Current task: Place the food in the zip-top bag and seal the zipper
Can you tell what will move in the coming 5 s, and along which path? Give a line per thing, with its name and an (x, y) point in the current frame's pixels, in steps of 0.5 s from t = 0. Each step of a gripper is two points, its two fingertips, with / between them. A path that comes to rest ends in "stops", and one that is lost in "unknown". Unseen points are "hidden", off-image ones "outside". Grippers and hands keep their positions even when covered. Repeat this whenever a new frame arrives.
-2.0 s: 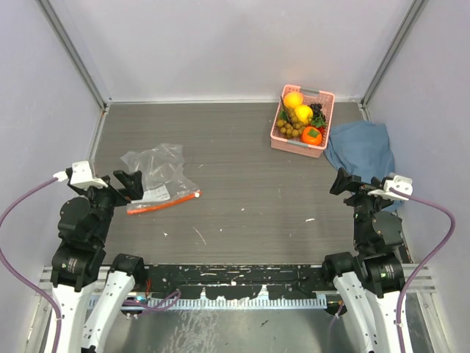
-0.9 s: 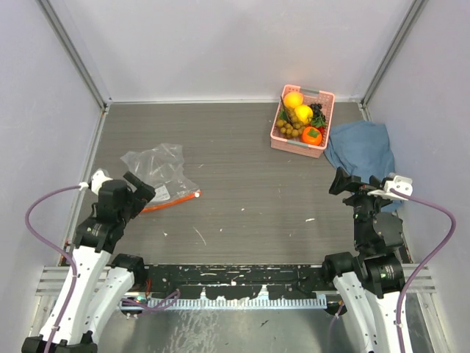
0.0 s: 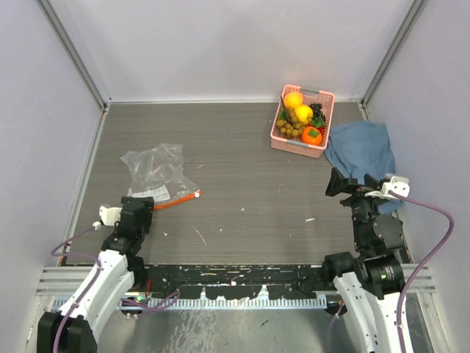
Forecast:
clear zip-top bag with orange zipper: (158, 179) (163, 178) (168, 177) (180, 178) (193, 181) (203, 182) (208, 176) stops
robot's left gripper: (146, 217)/(149, 199) (146, 205)/(146, 204) (146, 196)/(146, 196) (166, 192)/(166, 191) (180, 184)/(181, 184) (183, 183)/(184, 182) (186, 182)/(186, 181) (184, 184)/(189, 179) (178, 192)/(186, 182) (181, 206)/(189, 194) (190, 201)/(194, 195)
robot's right gripper: (335, 167)/(365, 173) (327, 168)/(356, 171) (297, 171)/(322, 168) (257, 187)/(277, 176) (223, 201)/(241, 183) (201, 211)/(218, 190) (205, 203)/(220, 187) (211, 192)/(213, 190) (208, 189)/(209, 188) stops

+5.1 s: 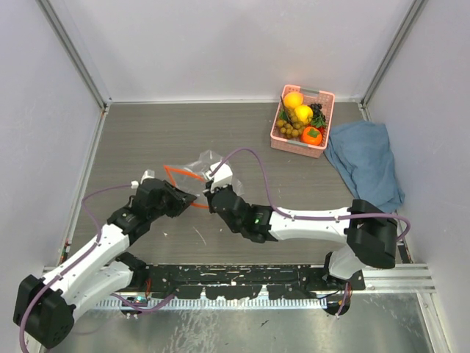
clear zip-top bag with orange zipper: (207, 179) (193, 171) (183, 175) stops
robot's left gripper: (192, 200)/(194, 197) (187, 175)/(187, 175) (179, 174)/(180, 174) (176, 174)/(177, 174) (176, 161)/(177, 161) (179, 171)/(180, 171) stops
robot's right gripper: (207, 188)/(208, 188) (208, 176)/(215, 173) (197, 162)/(207, 158) (207, 163)/(208, 163) (216, 171)/(217, 171) (213, 173)/(219, 172) (226, 162)/(241, 154) (280, 138)/(300, 135) (300, 138)/(321, 135) (297, 140)/(318, 135) (294, 140)/(314, 134)

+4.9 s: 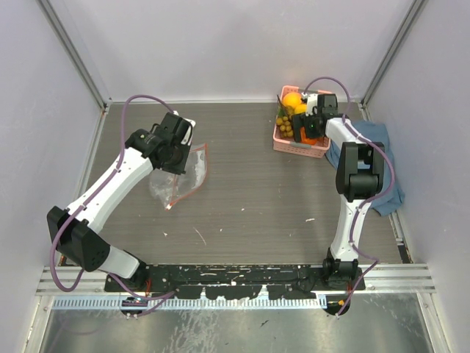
clear zip-top bag with orange zipper: (180, 176) (180, 176) (187, 175) (189, 174) (189, 175) (198, 175) (202, 179) (192, 186) (181, 188) (182, 185) (189, 181)
orange persimmon: (310, 135) (310, 135) (312, 136) (307, 137) (254, 140) (225, 154) (210, 152) (212, 163) (209, 175) (211, 178) (216, 175)
robot's left gripper: (179, 171)/(179, 171) (180, 172)/(181, 172) (185, 170)/(186, 170) (188, 170)/(188, 171) (189, 172)/(190, 172) (190, 171)/(191, 171) (196, 171)/(197, 171) (200, 175)/(201, 175) (203, 175)/(204, 175) (211, 177)/(212, 177) (219, 179)/(220, 179)
robot's right gripper: (295, 140)/(315, 134) (294, 140)/(313, 136) (299, 137)/(320, 134) (297, 135)/(319, 134) (244, 140)/(266, 132) (215, 160)/(233, 148) (201, 160)/(214, 144) (202, 173)/(216, 159) (200, 186)/(214, 170) (198, 193)/(209, 174) (204, 182)/(218, 165)

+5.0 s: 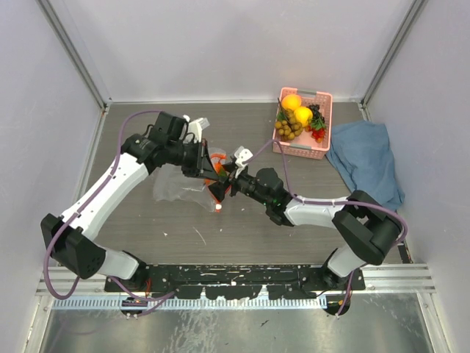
clear zip-top bag with orange zipper: (189, 181) (197, 186) (205, 191) (206, 191) (206, 189) (210, 181) (212, 172) (211, 167) (207, 166) (203, 167) (202, 167)
orange persimmon: (216, 175) (219, 177) (223, 179) (210, 187) (196, 196) (202, 191) (209, 182) (211, 178) (209, 176) stops
robot's left gripper: (218, 179)/(219, 178) (216, 182)/(217, 182) (220, 184)/(221, 184) (218, 184)/(219, 184) (211, 182)/(211, 182) (195, 170)/(196, 170) (181, 163)/(186, 164) (183, 165)/(187, 165) (179, 155)/(180, 155) (177, 160)/(178, 160) (178, 163)/(179, 164)
robot's right gripper: (206, 182)/(221, 165) (223, 174)/(242, 160) (215, 188)/(229, 171) (216, 188)/(231, 169) (224, 173)/(243, 158) (236, 154)/(237, 154) (233, 150)/(233, 150) (231, 147)/(231, 147) (234, 146)/(234, 146) (218, 156)/(232, 150) (251, 136)/(269, 129)

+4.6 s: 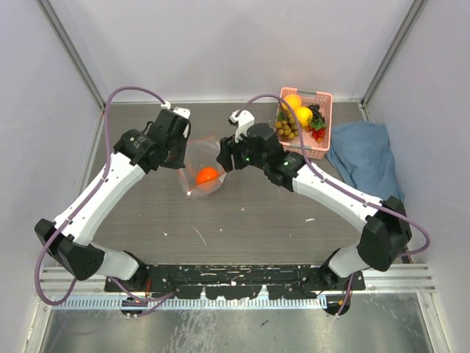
yellow lemon: (303, 115) (303, 115) (303, 115) (302, 116) (302, 117) (302, 119) (305, 120) (306, 118) (288, 123) (262, 130) (224, 146)
round yellow-orange citrus fruit: (292, 103) (292, 103) (292, 103) (292, 103) (293, 104) (294, 104) (298, 106) (301, 108) stops
robot's left gripper: (177, 161)/(178, 161) (179, 163)/(179, 164) (178, 163)/(178, 163) (179, 163)/(180, 163) (180, 164)/(180, 164) (181, 164)/(181, 164) (182, 164)/(183, 165) (185, 165)/(186, 165) stops
robot's right gripper: (219, 158)/(233, 150) (265, 130)/(283, 125) (294, 115)/(312, 114) (295, 111)/(313, 109) (291, 116)/(310, 112) (291, 119)/(310, 115) (296, 122)/(314, 119) (304, 115)/(325, 114) (293, 119)/(315, 117) (255, 129)/(278, 122) (210, 154)/(230, 141)

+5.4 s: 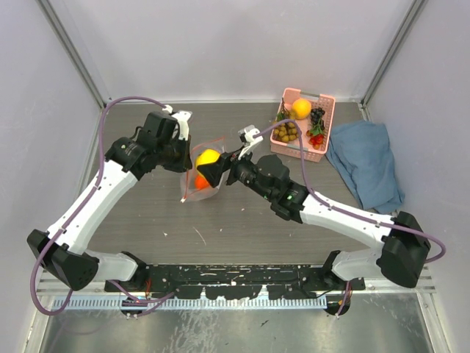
clear zip-top bag with orange zipper: (203, 171) (200, 174) (197, 179) (197, 179) (197, 178) (196, 177) (197, 175) (202, 172) (209, 168) stops
orange persimmon: (205, 179) (196, 181) (188, 186) (186, 188) (185, 188) (185, 187) (185, 187) (196, 183) (210, 178) (216, 177) (217, 178)
yellow lemon: (208, 160) (208, 157) (204, 158) (202, 177) (201, 182) (201, 182) (201, 182) (204, 184) (208, 185) stops
robot's right gripper: (200, 165)/(218, 156) (201, 158)/(222, 153) (197, 157)/(218, 153) (195, 154)/(219, 152) (200, 156)/(225, 150) (209, 173)/(231, 159) (221, 176)/(238, 171) (218, 159)/(218, 159) (233, 154)/(233, 154) (226, 153)/(235, 151) (236, 142)/(253, 136)

